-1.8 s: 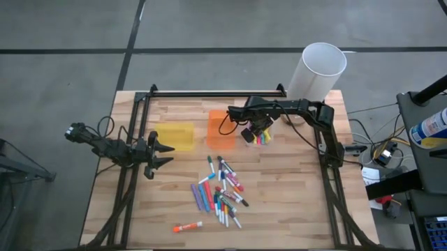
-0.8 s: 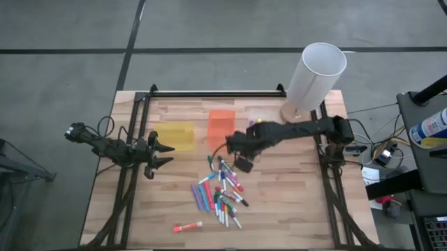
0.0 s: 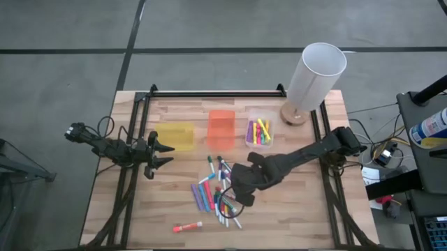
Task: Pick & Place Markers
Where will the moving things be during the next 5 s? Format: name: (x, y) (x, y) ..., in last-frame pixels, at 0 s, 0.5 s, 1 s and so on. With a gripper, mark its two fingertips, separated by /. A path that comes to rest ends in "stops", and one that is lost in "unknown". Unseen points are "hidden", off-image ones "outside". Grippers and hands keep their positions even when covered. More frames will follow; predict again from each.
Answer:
thick pink marker: (234, 181) hidden hidden hidden hidden hidden (222, 135) (220, 126) (219, 131) stops
thick black marker: (227, 166) (227, 166) (227, 166) (227, 166) (229, 164) (230, 163) (233, 161) stops
robot's right gripper: (242, 180)/(242, 180) (239, 184)/(241, 180) (236, 186)/(238, 181) (239, 188)/(241, 185) (241, 187)/(242, 185) (236, 181)/(237, 179) (229, 152)/(230, 151) (225, 134)/(227, 133) (223, 136)/(227, 132) (228, 154)/(231, 149) (231, 165)/(234, 160)

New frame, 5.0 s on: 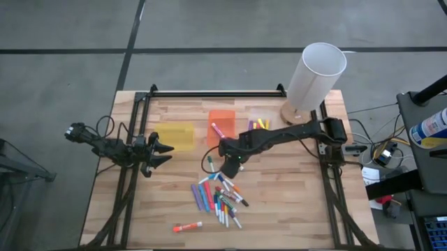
thick black marker: (235, 160) hidden hidden hidden hidden (221, 128) (219, 131) (218, 135) stops
robot's left gripper: (174, 150)/(173, 157) (174, 150)/(173, 157) (174, 150)/(173, 157) (174, 150)/(173, 157) (174, 150)/(173, 157) (174, 150)/(173, 157) (174, 150)/(173, 157) (174, 150)/(173, 157) (175, 150)/(173, 157) (190, 157)/(190, 165) (216, 168)/(215, 177)
robot's right gripper: (231, 165)/(234, 160) (236, 167)/(240, 163) (238, 168)/(241, 165) (231, 171)/(232, 170) (224, 143)/(225, 141) (226, 133)/(228, 132) (223, 137)/(226, 135) (220, 142)/(224, 137) (225, 166)/(227, 162) (233, 177)/(233, 174) (249, 181)/(249, 178)

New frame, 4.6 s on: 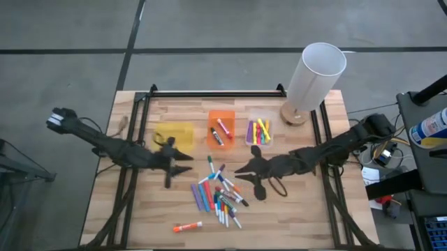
thick maroon marker: (228, 195) (228, 195) (228, 195) (228, 195) (228, 195) (228, 194) hidden hidden hidden hidden (221, 119)
robot's left gripper: (193, 159)/(194, 168) (218, 170)/(218, 179) (229, 182)/(227, 191) (230, 190)/(228, 198) (230, 191)/(227, 198) (229, 191)/(227, 197) (229, 192)/(228, 197) (227, 179)/(226, 181) (222, 148)/(222, 151) (217, 123)/(218, 125) (217, 119)/(219, 121)
robot's right gripper: (235, 177)/(235, 174) (251, 181)/(250, 178) (255, 182)/(254, 180) stops

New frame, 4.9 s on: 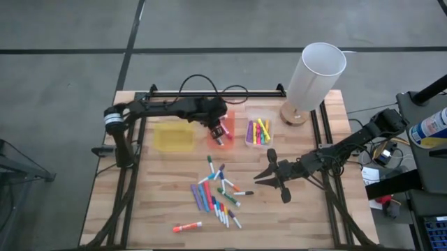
thick maroon marker: (221, 119) hidden hidden (228, 128) stops
thick green marker: (228, 197) (228, 197) (228, 197) (228, 197) (228, 197) (228, 197) (228, 197) hidden hidden hidden (219, 128)
robot's left gripper: (216, 118)/(217, 120) (217, 120)/(219, 122) (220, 122)/(224, 128) (231, 152)/(231, 160) (230, 183)/(228, 192) (229, 190)/(226, 198) (228, 192)/(226, 198) (228, 186)/(227, 188) (220, 140)/(220, 143) (214, 120)/(215, 122) (215, 128)/(217, 129)

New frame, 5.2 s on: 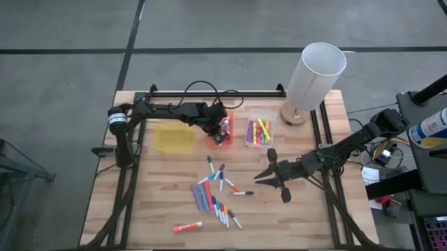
robot's left gripper: (216, 128)/(217, 130) (216, 127)/(220, 130) (218, 124)/(222, 129) (212, 137)/(214, 144) (203, 159)/(205, 166) (192, 181)/(194, 187) (197, 201)/(198, 208) (191, 219)/(191, 227) (190, 221)/(190, 229) (190, 220)/(190, 228) (190, 220)/(190, 222)

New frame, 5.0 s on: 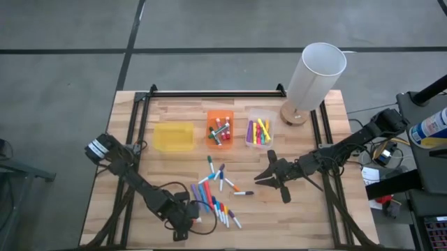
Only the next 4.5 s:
thick orange marker: (187, 223) hidden hidden (217, 126) (221, 128) (222, 131) stops
robot's left gripper: (190, 220)/(190, 222) (202, 180)/(202, 183) (209, 125)/(211, 127) (220, 121)/(222, 122) (220, 123)/(222, 125) (219, 122)/(223, 126) (204, 127)/(208, 132) (199, 144)/(202, 150) (200, 164)/(200, 171) (204, 178)/(201, 185)

